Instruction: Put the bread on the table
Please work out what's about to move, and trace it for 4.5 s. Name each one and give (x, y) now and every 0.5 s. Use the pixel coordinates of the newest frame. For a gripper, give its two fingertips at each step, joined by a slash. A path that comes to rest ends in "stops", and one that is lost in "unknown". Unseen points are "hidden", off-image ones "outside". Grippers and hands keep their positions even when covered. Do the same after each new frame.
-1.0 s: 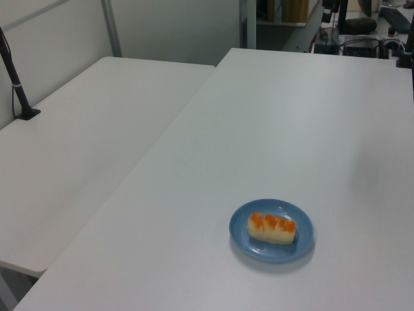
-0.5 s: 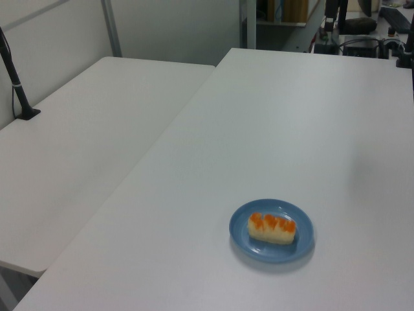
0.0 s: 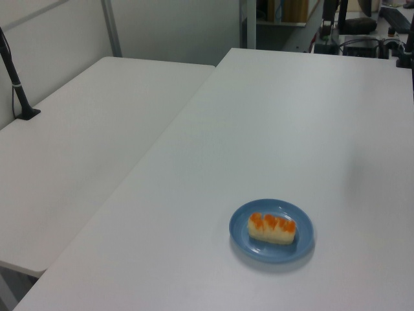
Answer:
bread roll with orange top: (272, 229) (272, 229) (272, 229) (272, 229) (267, 221) (257, 201) (245, 141) (242, 133) (241, 144) (239, 145)
gripper: (328, 26)/(325, 36) (299, 78)/(291, 88) (282, 156)/(270, 174) (282, 197)/(271, 222) (271, 218)/(260, 240) (256, 201)/(248, 213) (240, 127)/(233, 135) (240, 127)/(235, 135) (240, 133)/(231, 145) (259, 81)/(245, 94)

